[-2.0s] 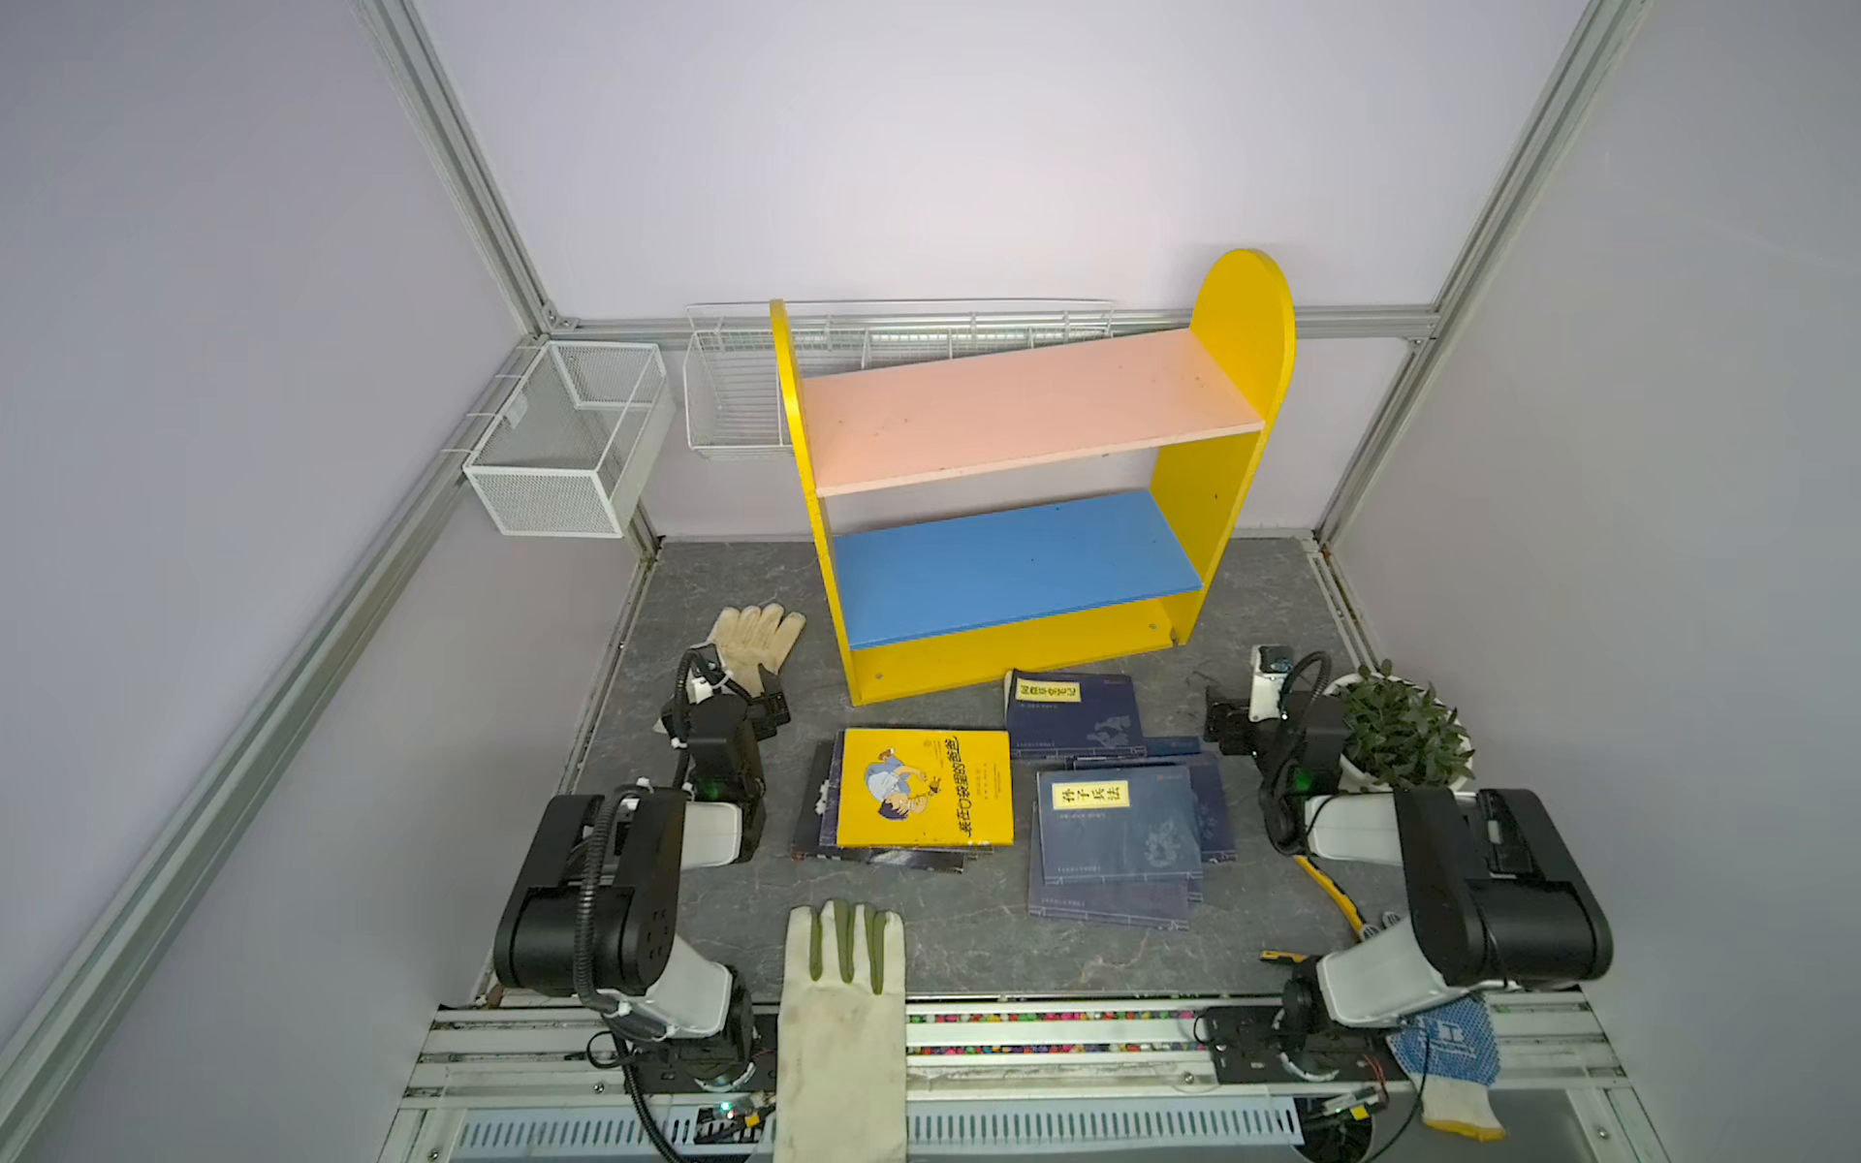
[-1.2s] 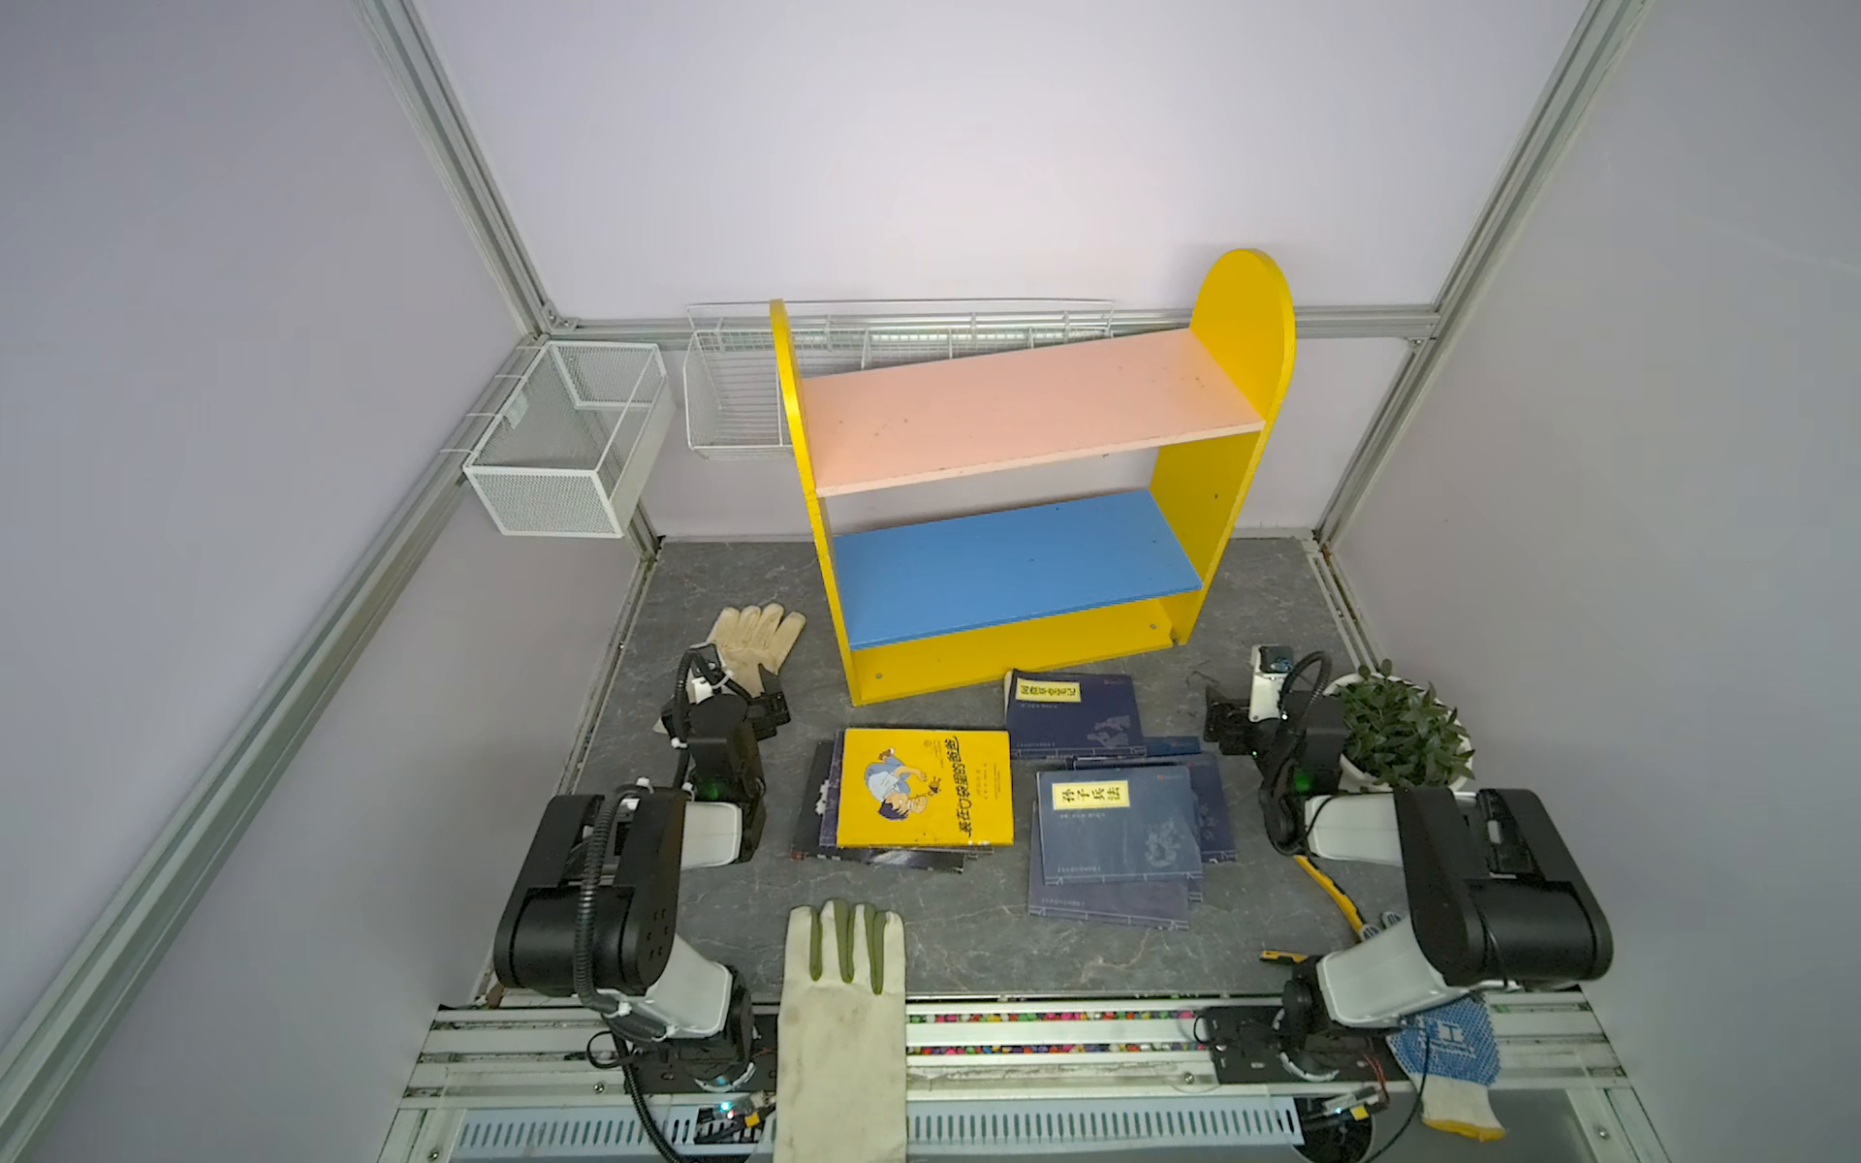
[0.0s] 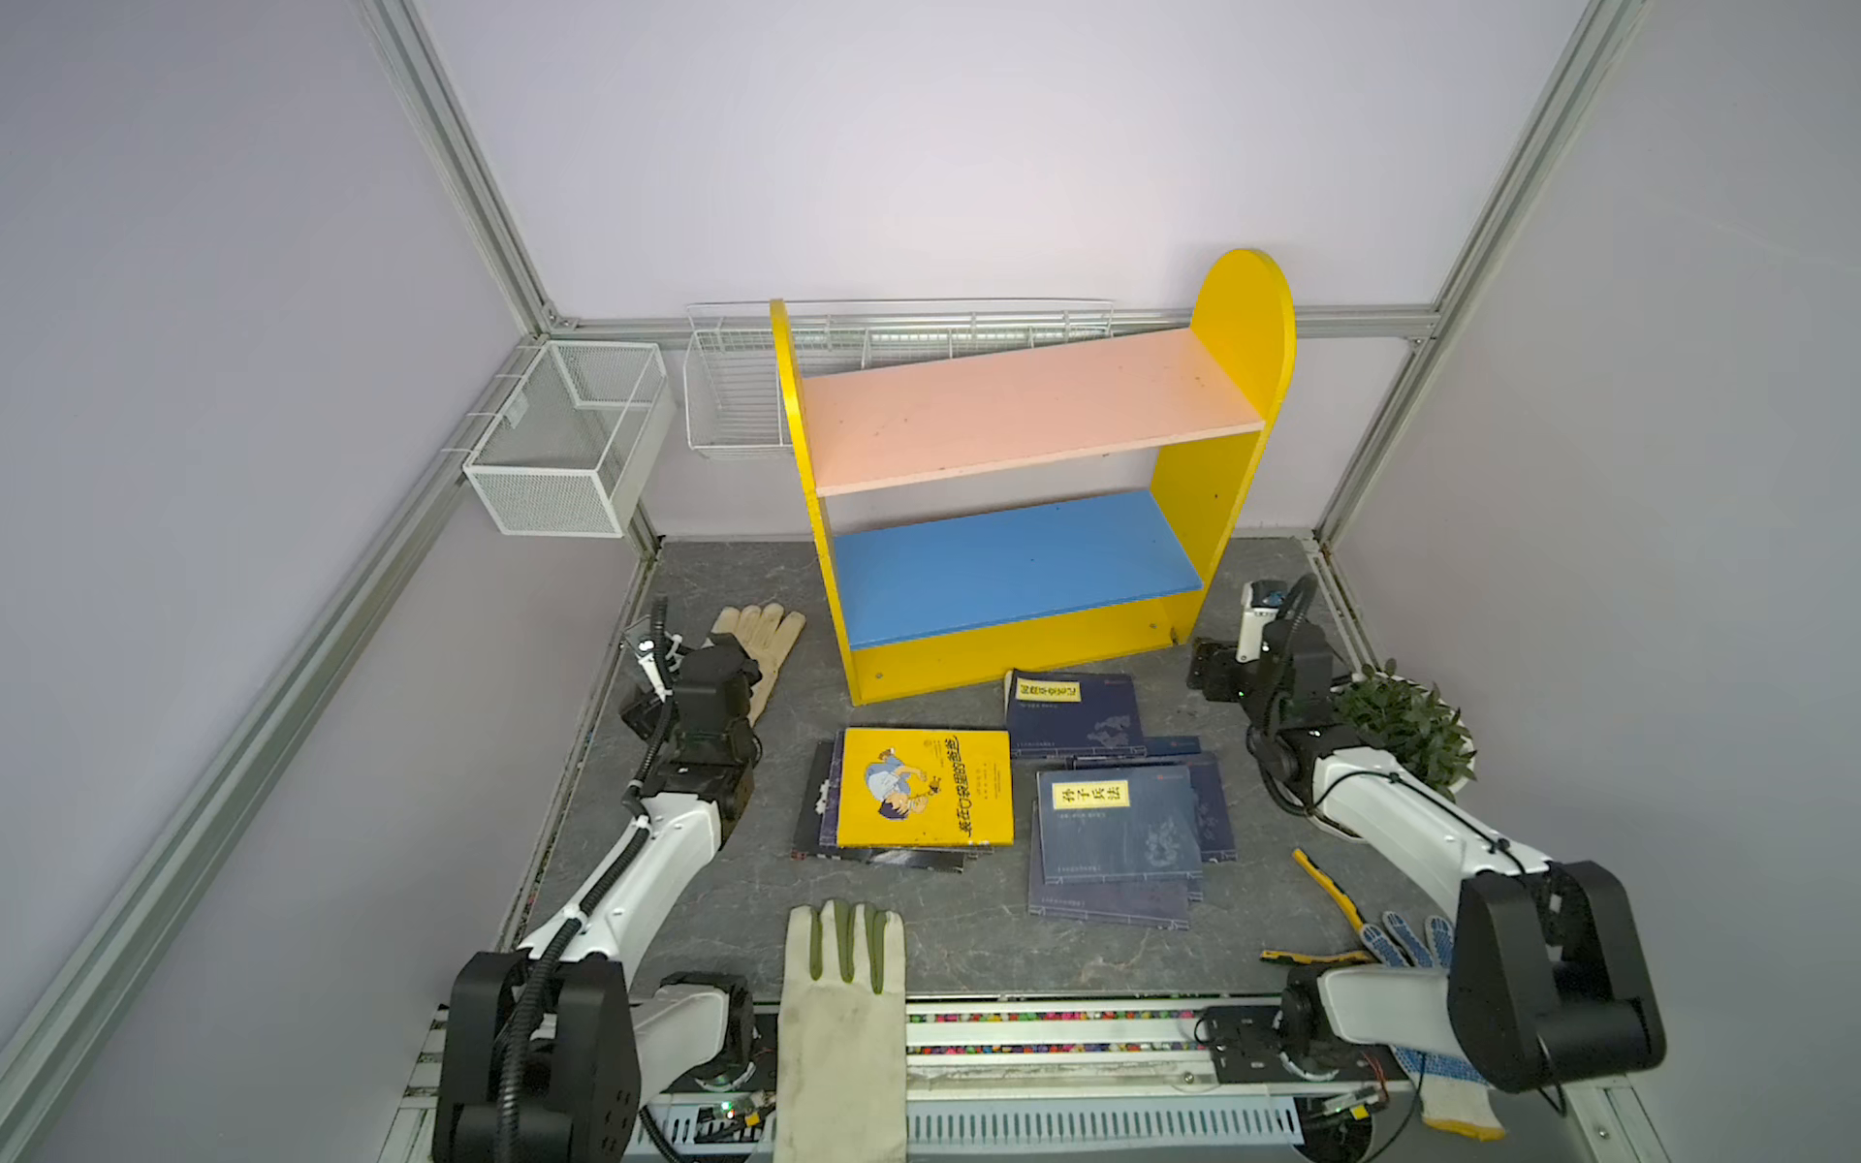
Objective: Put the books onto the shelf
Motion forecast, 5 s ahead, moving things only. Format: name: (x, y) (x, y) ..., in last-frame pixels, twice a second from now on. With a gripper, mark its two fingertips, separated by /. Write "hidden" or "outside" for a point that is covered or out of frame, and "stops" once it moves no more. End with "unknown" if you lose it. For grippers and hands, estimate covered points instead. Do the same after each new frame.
slate blue book with yellow label: (1117, 823) (1117, 823) (1115, 826) (1105, 823) (1102, 782) (1113, 710) (1103, 624) (1021, 580) (939, 580) (916, 587) (916, 587)
robot's left gripper: (640, 686)/(710, 639) (887, 705)/(959, 721) (994, 720)/(1046, 755) (1002, 722)/(1051, 757) (982, 712)/(1034, 740) (985, 704)/(1035, 725) (950, 693)/(1001, 708) (786, 704)/(853, 675) (741, 727)/(805, 683) (756, 729)/(820, 687) (774, 722)/(837, 683)
robot's right gripper: (1198, 639)/(1261, 643) (1153, 735)/(1215, 744) (1150, 826)/(1194, 836) (1155, 839)/(1170, 842) (1157, 796)/(1163, 798) (1172, 727)/(1178, 728) (1182, 664)/(1187, 664) (1064, 594)/(1069, 594) (990, 573)/(993, 573) (974, 587)/(977, 588) (974, 565)/(1004, 566)

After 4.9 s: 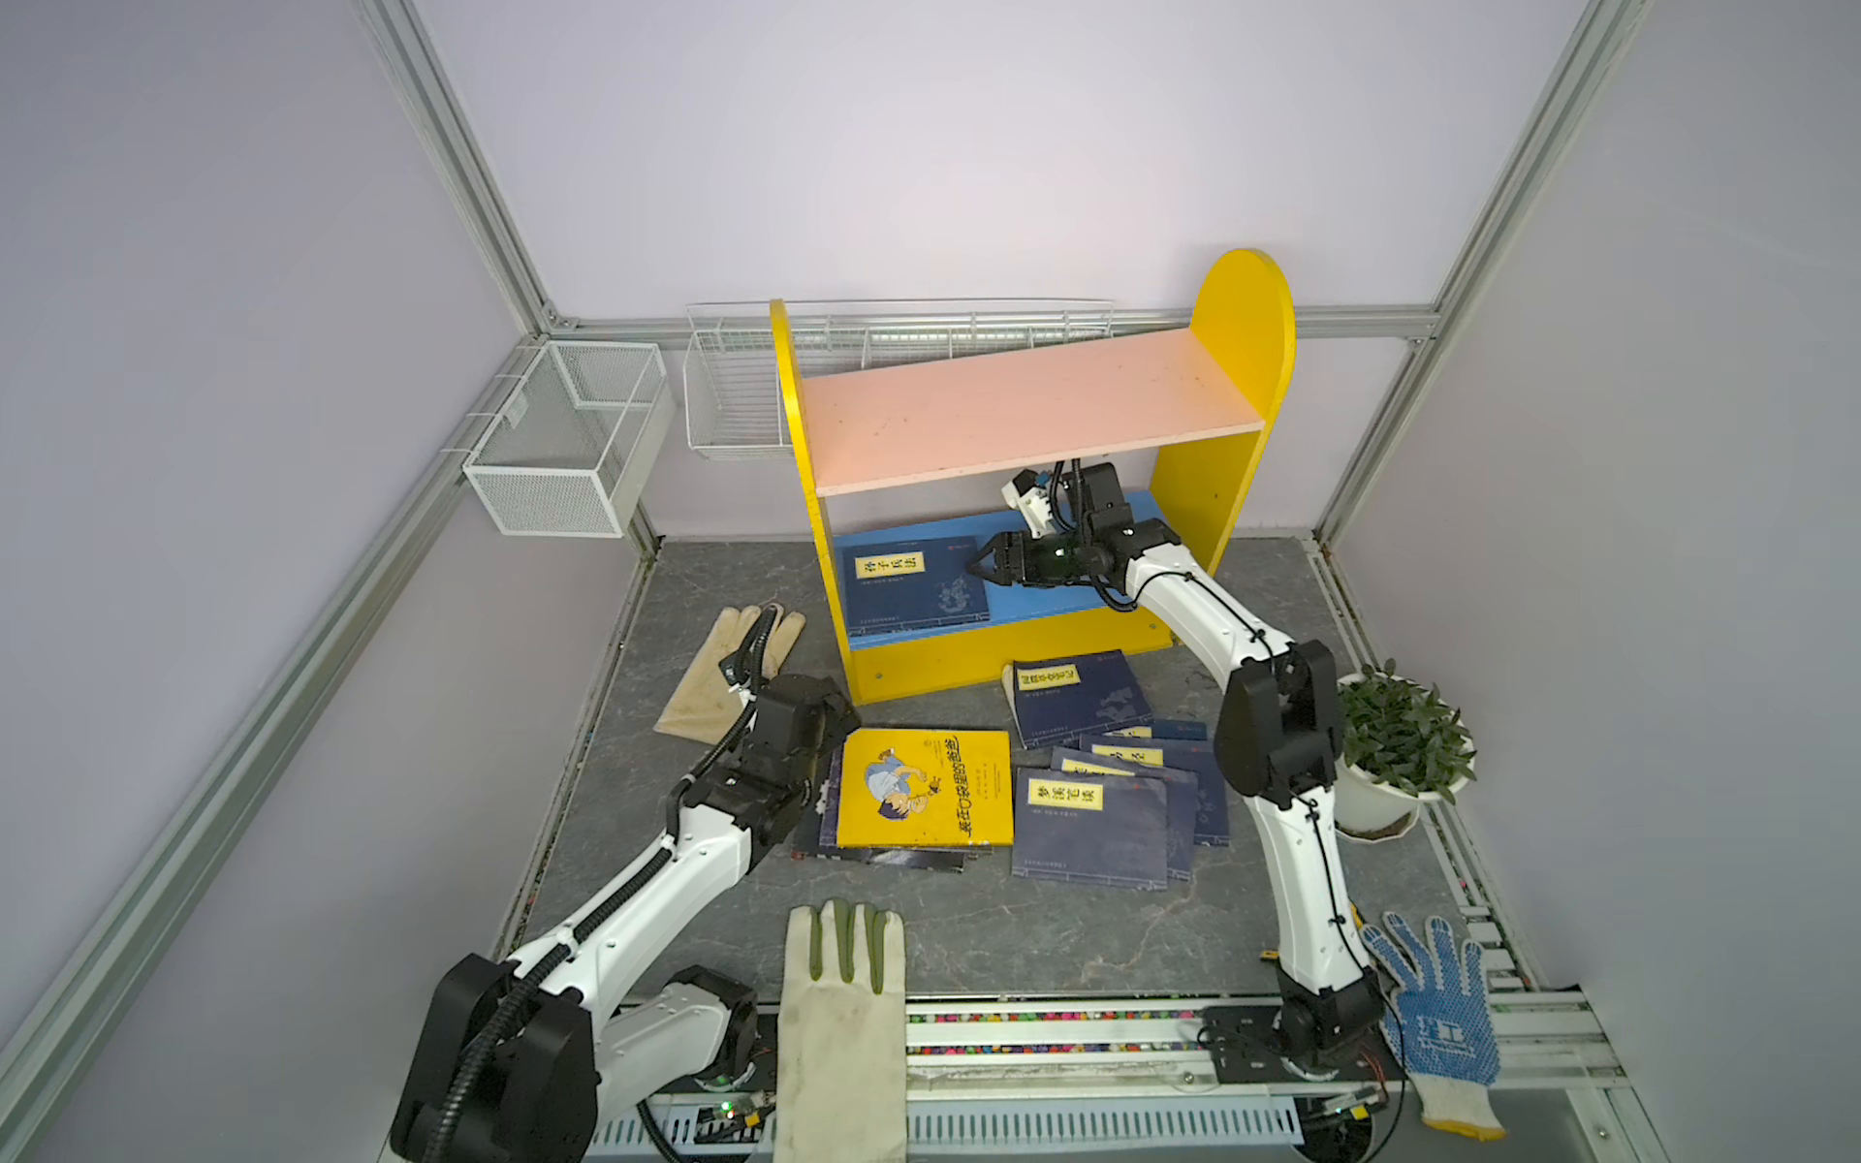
navy book with long yellow label: (1090, 829) (1090, 829) (1090, 829) (1090, 831) (1082, 832) (1076, 829) (1102, 776) (1114, 672) (1086, 646) (1071, 627) (1072, 617)
robot's left gripper: (769, 728)/(832, 688) (859, 684)/(928, 674) (1009, 700)/(1064, 740) (1008, 726)/(1056, 772) (1006, 727)/(1053, 773) (1006, 727)/(1054, 771) (996, 682)/(1054, 713) (982, 649)/(1028, 659) (996, 675)/(1034, 682) (1006, 670)/(1030, 673) (1019, 662)/(1021, 662)
robot's right gripper: (968, 567)/(996, 569) (1052, 639)/(1091, 636) (1132, 824)/(1179, 828) (1137, 840)/(1179, 853) (1124, 816)/(1150, 824) (1106, 794)/(1128, 800) (1148, 756)/(1152, 757) (1170, 663)/(1172, 665) (1149, 627)/(1151, 627) (1117, 625)/(1119, 626) (1130, 634)/(1154, 645)

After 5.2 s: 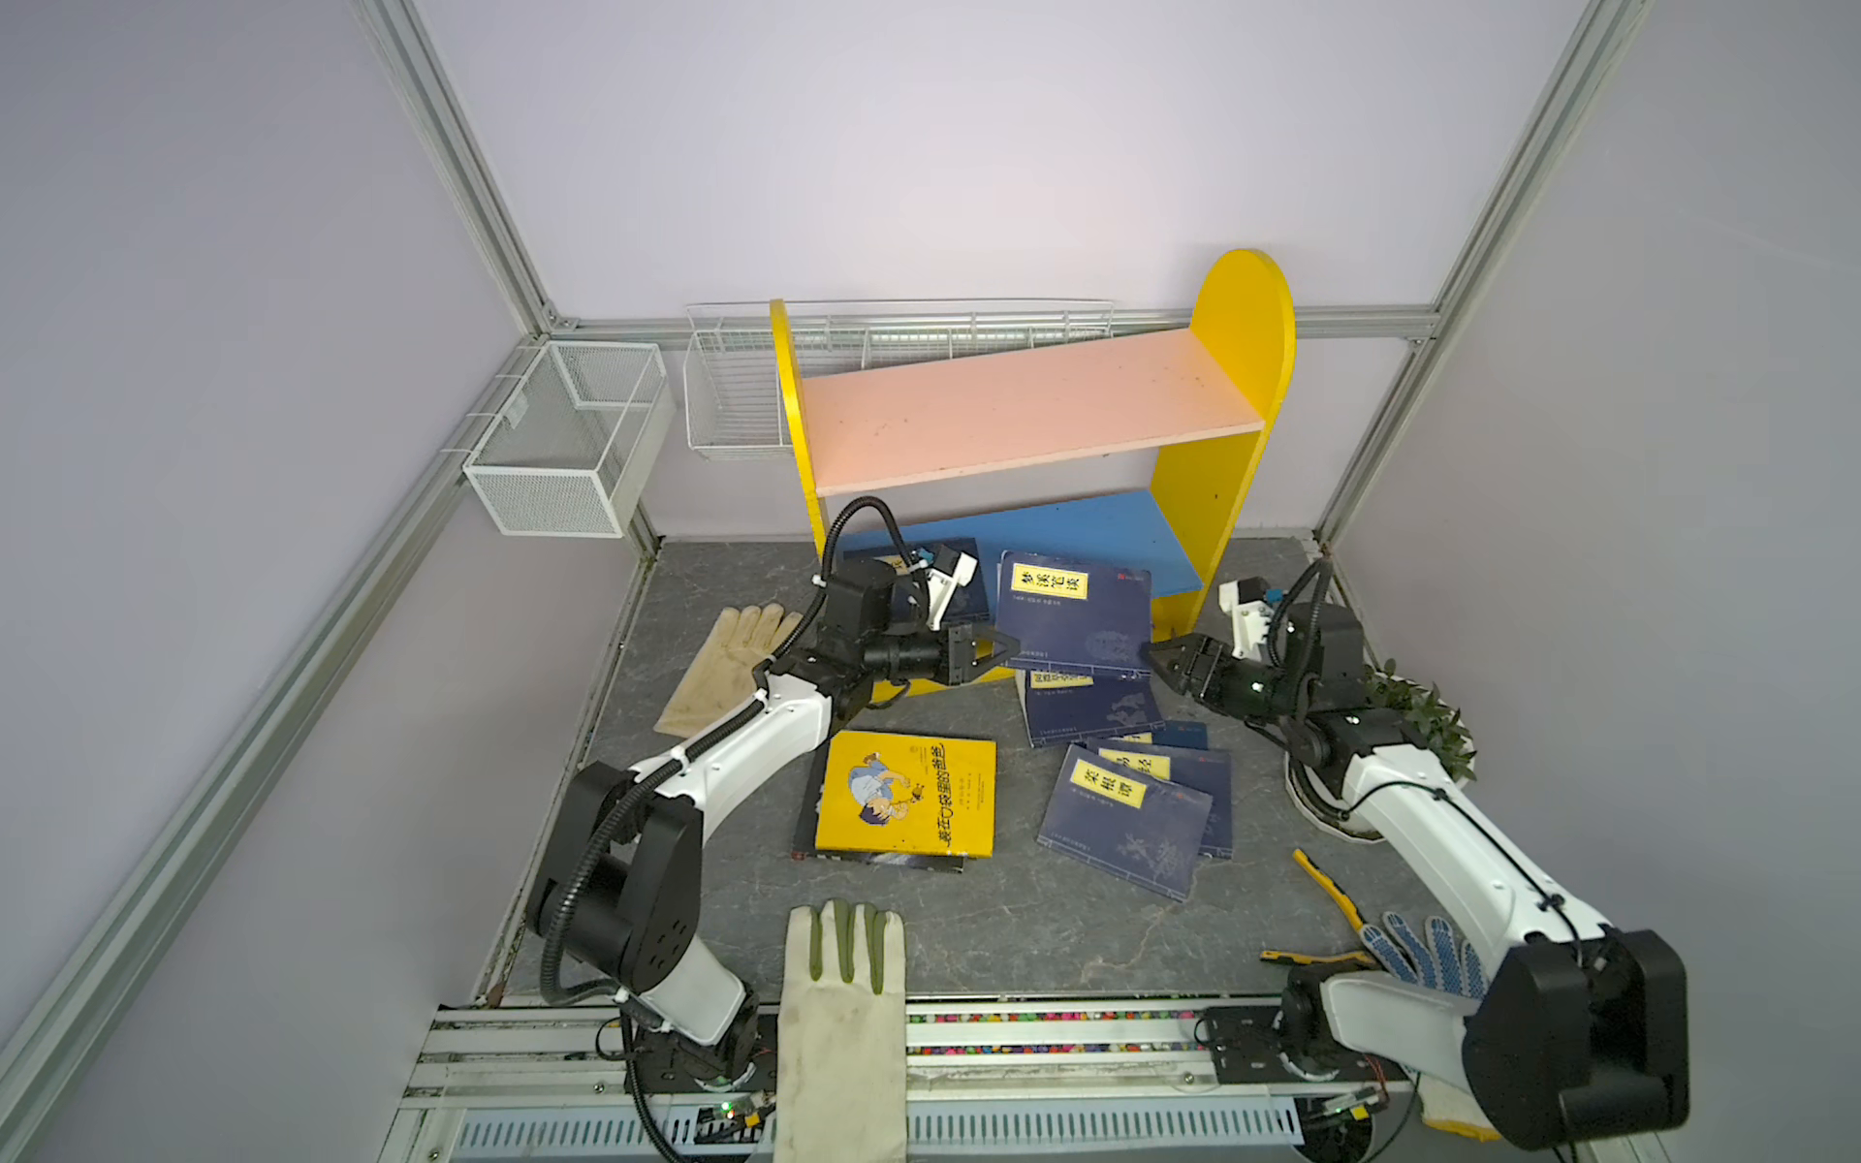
navy book with long yellow label: (1073, 613) (1062, 598) (1054, 595) (1048, 593) (1028, 587) (963, 571) (922, 566) (914, 579) stops
robot's left gripper: (1013, 648)/(1016, 648) (1006, 637)/(1009, 637) (999, 635)/(1002, 635) (992, 632)/(998, 633) (904, 621)/(954, 617) (765, 686)/(817, 649) (728, 737)/(776, 688) (737, 738)/(785, 690) (746, 730)/(794, 684) (837, 693)/(897, 680) (1001, 684)/(1051, 712)
robot's right gripper: (1142, 650)/(1168, 664) (1128, 649)/(1142, 658) (1116, 638)/(1128, 647) (1112, 623)/(1113, 625) (1087, 610)/(1089, 612) (1009, 582)/(1011, 584) (964, 586)/(967, 588) (957, 599)/(974, 606) (975, 591)/(1011, 592) (1060, 647)/(1100, 648) (1177, 788)/(1226, 804)

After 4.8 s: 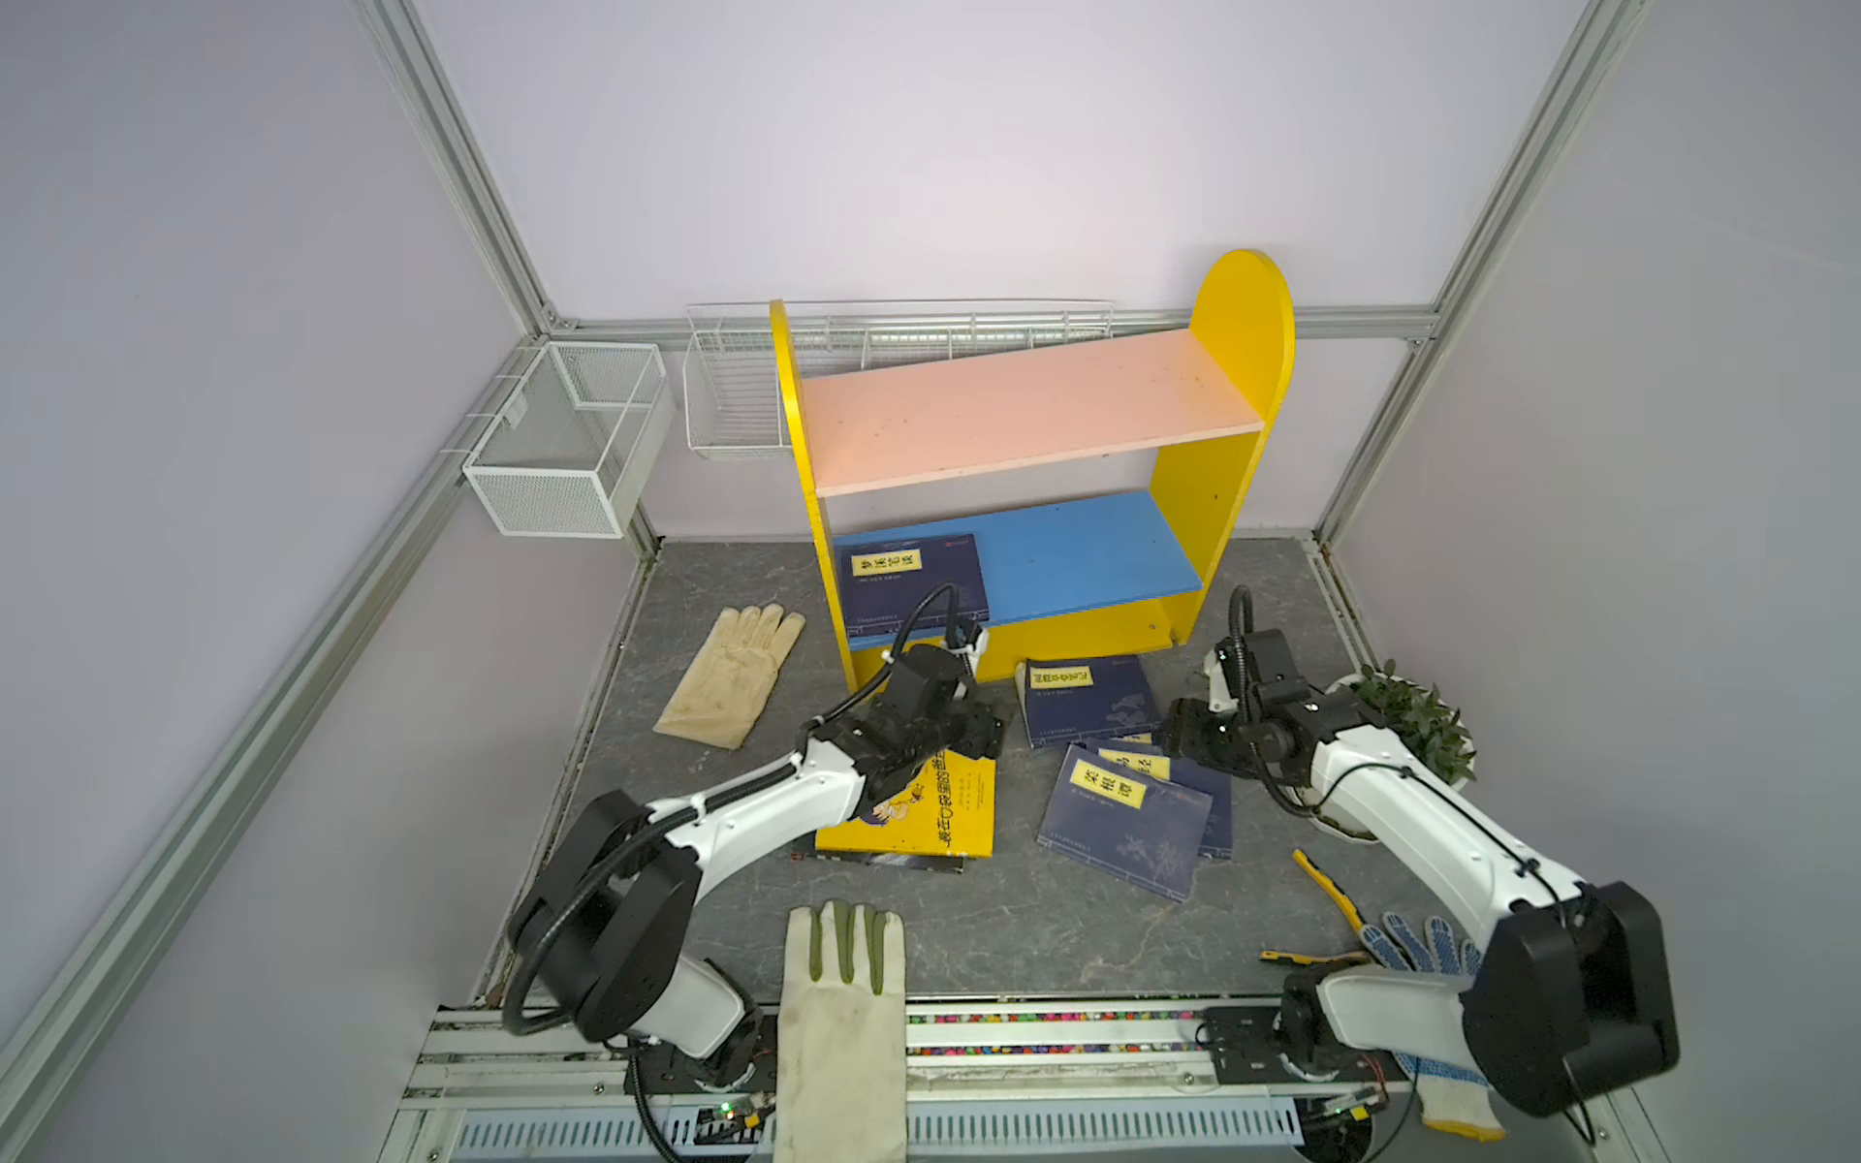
navy book with yellow label: (1125, 817) (1125, 817) (1094, 800) (1077, 792) (1071, 789) (1081, 769) (1117, 675) (1090, 634) (1073, 637) (1064, 616) (1061, 613)
robot's left gripper: (954, 686)/(1011, 706) (1036, 713)/(1075, 742) (1047, 737)/(1072, 756) (1055, 742)/(1069, 752) (1058, 743)/(1067, 750) (1053, 736)/(1066, 745) (988, 632)/(1027, 642) (999, 670)/(1034, 679) (1018, 670)/(1019, 670) (1013, 656)/(1016, 656) (1011, 653)/(1014, 653)
robot's right gripper: (1159, 734)/(1206, 747) (1164, 840)/(1212, 856) (1143, 828)/(1181, 842) (1117, 770)/(1145, 782) (1113, 773)/(1141, 785) (1115, 756)/(1119, 757) (1168, 663)/(1171, 665) (1149, 624)/(1151, 625) (1130, 627)/(1133, 629) (1127, 650)/(1146, 663) (1119, 644)/(1132, 653)

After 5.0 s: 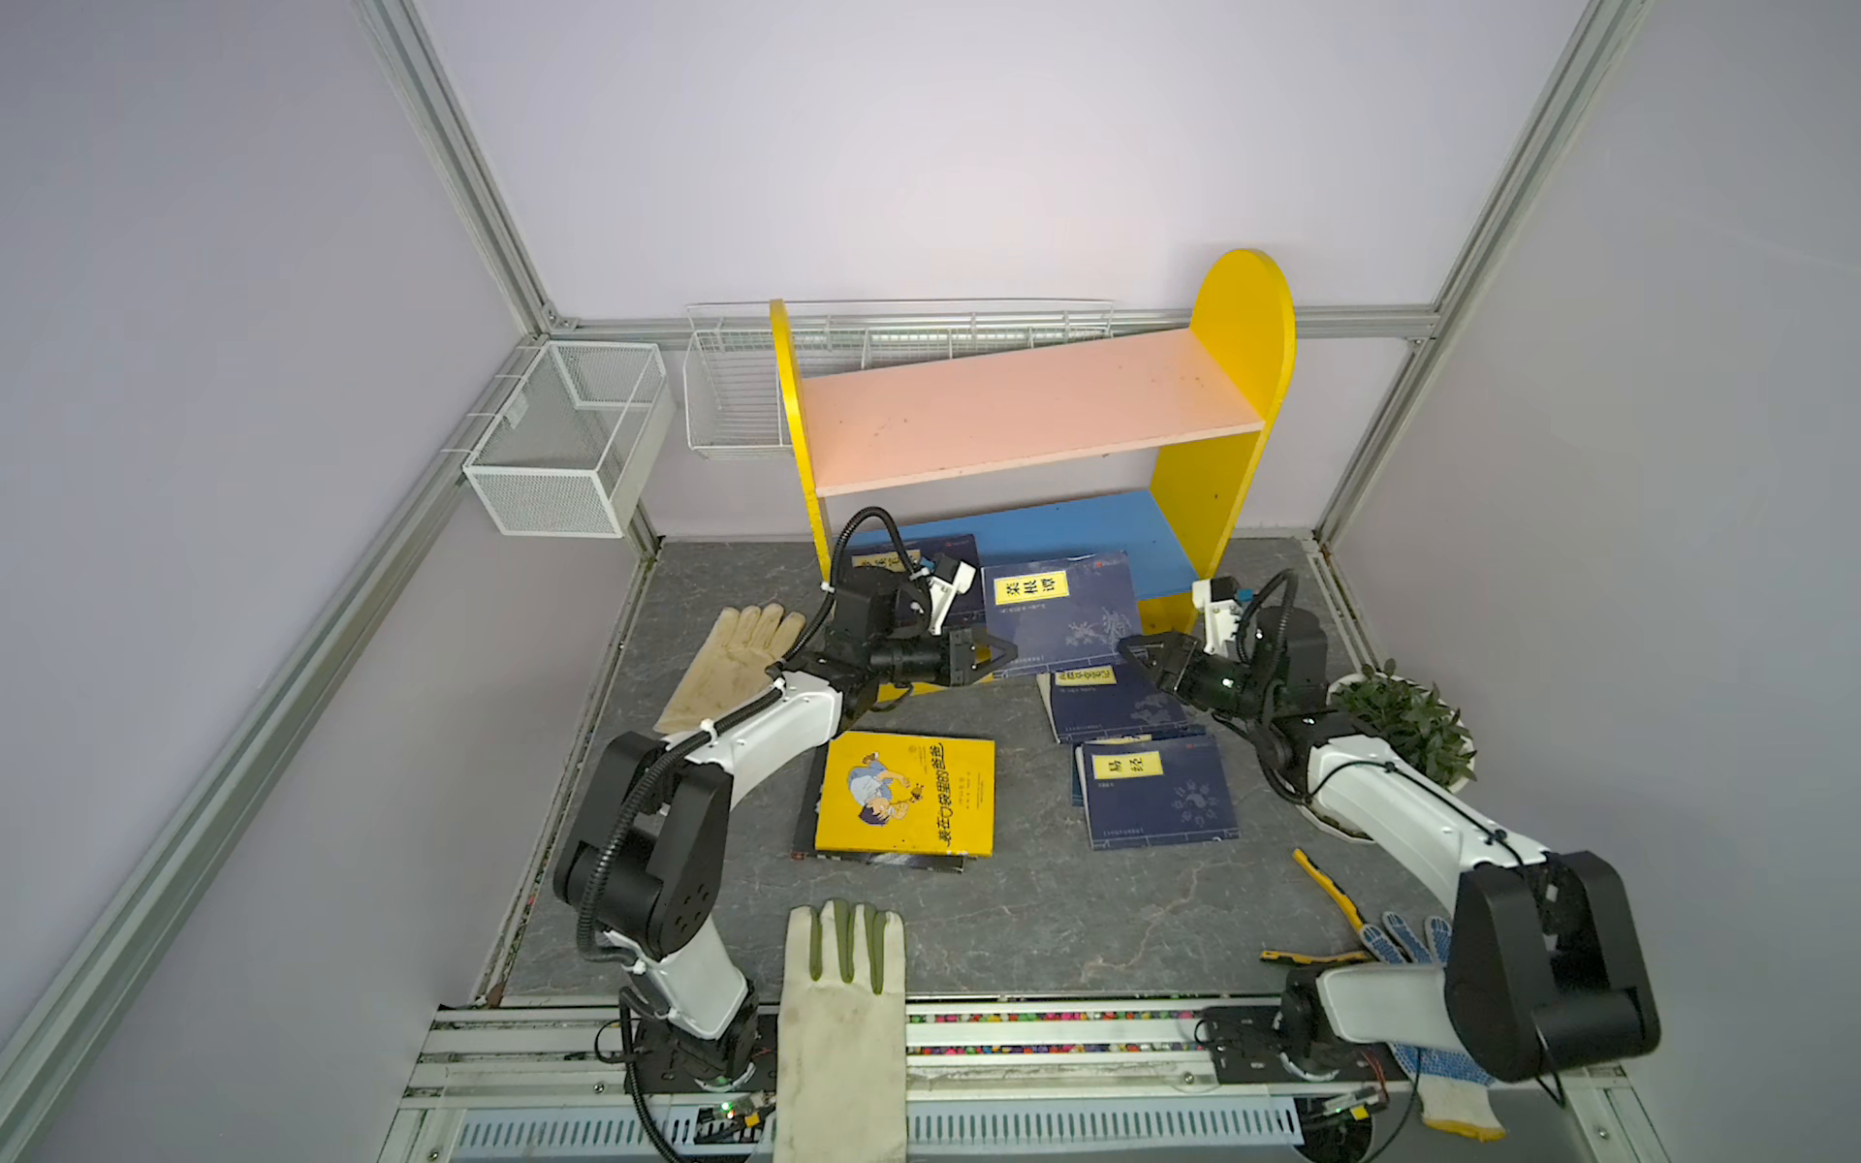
navy book with yellow label: (1061, 613) (1056, 613) (1064, 596) (983, 541) (917, 557) (910, 566) stops
robot's left gripper: (1011, 653)/(1014, 653) (1002, 653)/(1010, 654) (950, 651)/(991, 658) (841, 698)/(894, 688) (760, 730)/(810, 696) (763, 733)/(814, 700) (770, 728)/(822, 697) (798, 713)/(852, 691) (940, 683)/(994, 696) (1050, 700)/(1093, 731) (1060, 736)/(1085, 755)
robot's right gripper: (1119, 644)/(1132, 653) (1120, 635)/(1124, 637) (1128, 617)/(1131, 619) (1053, 558)/(1055, 560) (976, 564)/(978, 566) (963, 574)/(970, 578) (965, 578)/(998, 584) (992, 598)/(1028, 600) (1146, 684)/(1192, 706) (1198, 794)/(1248, 824) (1176, 784)/(1216, 808)

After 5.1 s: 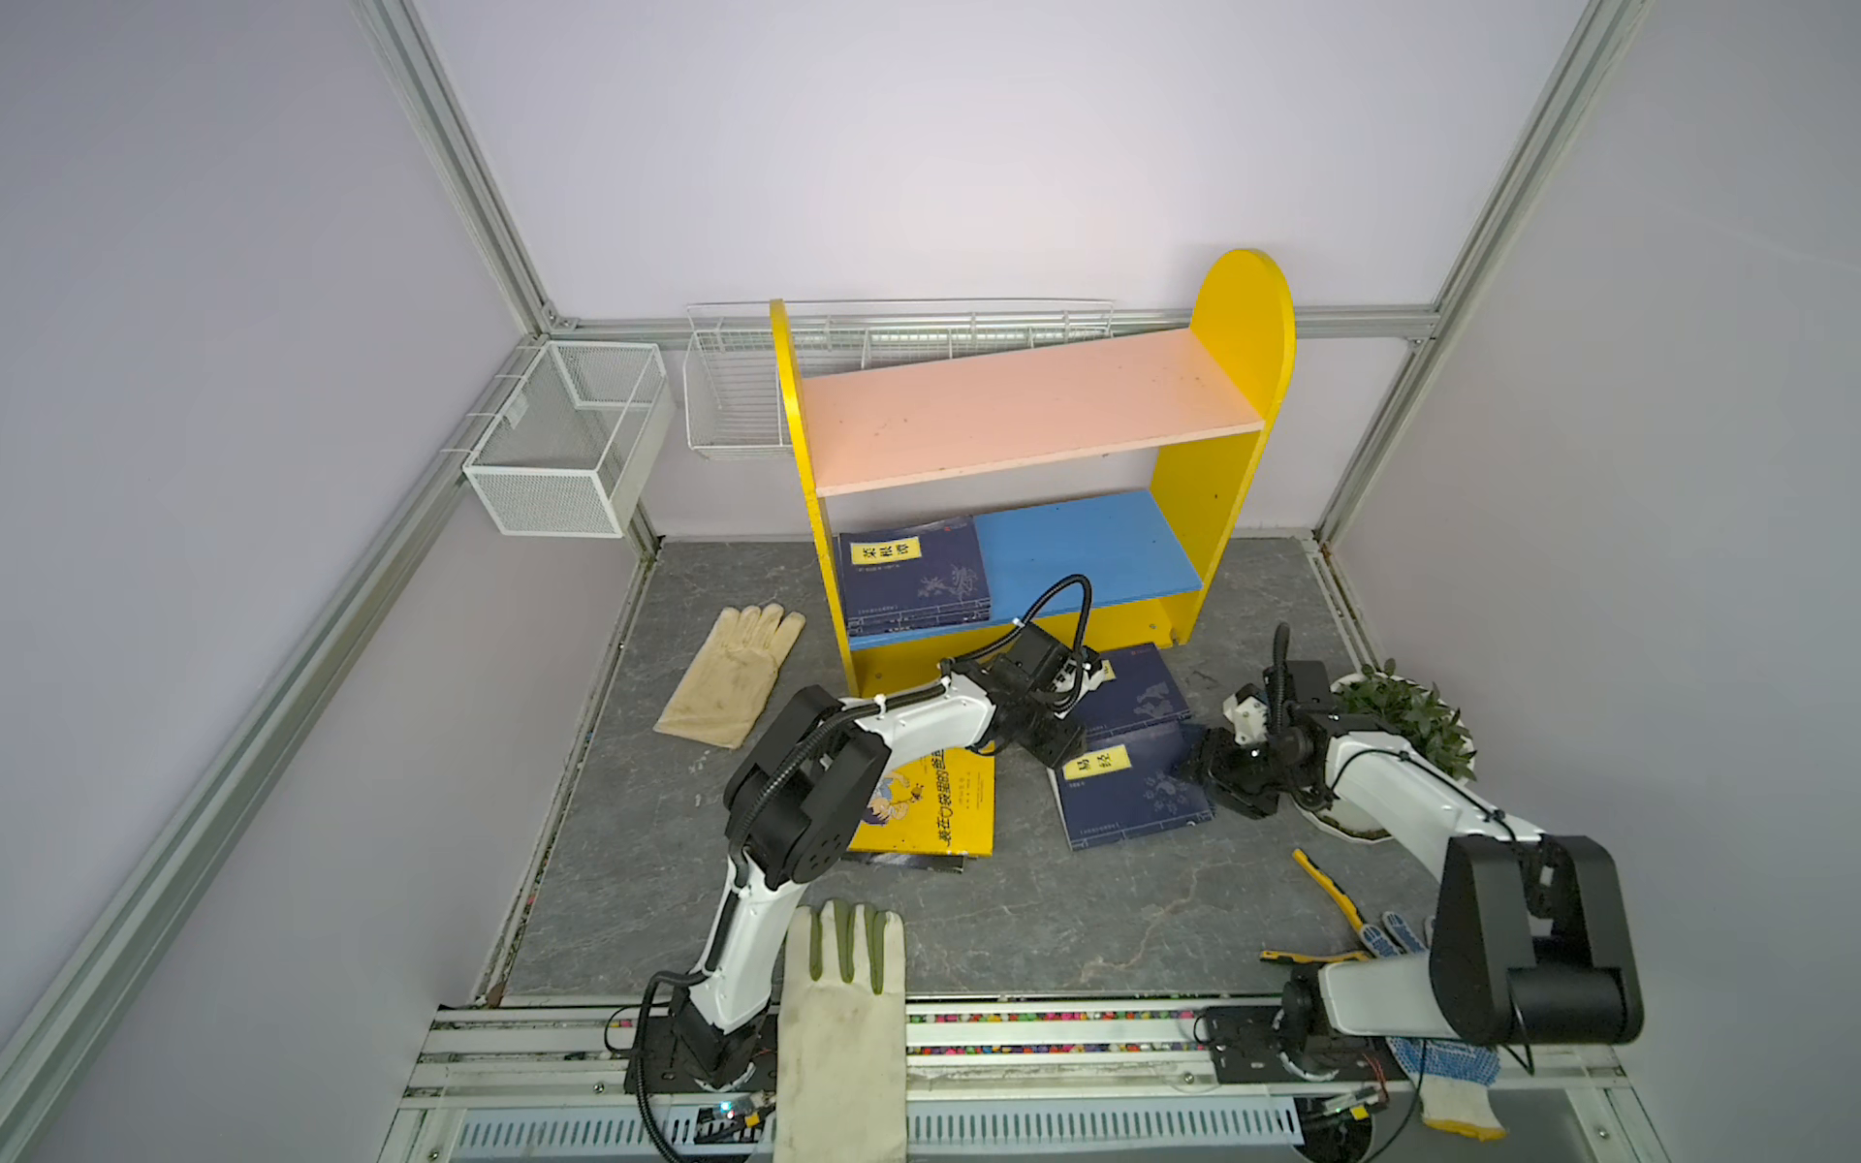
navy book with short yellow label: (1131, 785) (1131, 785) (1128, 785) (1122, 779) (1128, 762) (1149, 669) (1105, 611) (1099, 602) (1093, 593) stops
robot's left gripper: (1063, 736)/(1085, 753) (1064, 740)/(1081, 754) (1064, 743)/(1078, 754) (1061, 743)/(1075, 755) (1043, 734)/(1064, 748) (1006, 630)/(1050, 643) (1028, 644)/(1063, 652) (1045, 644)/(1046, 644) (1039, 645)/(1042, 645) (1038, 645)/(1039, 645) (988, 639)/(1025, 646)
robot's right gripper: (1171, 773)/(1207, 795) (1170, 764)/(1207, 787) (1167, 802)/(1205, 825) (1153, 767)/(1180, 788) (1169, 742)/(1174, 746) (1197, 662)/(1199, 665) (1156, 608)/(1158, 610) (1146, 594)/(1149, 597) (1164, 593)/(1171, 603) (1155, 599)/(1158, 604) (1148, 602)/(1150, 605)

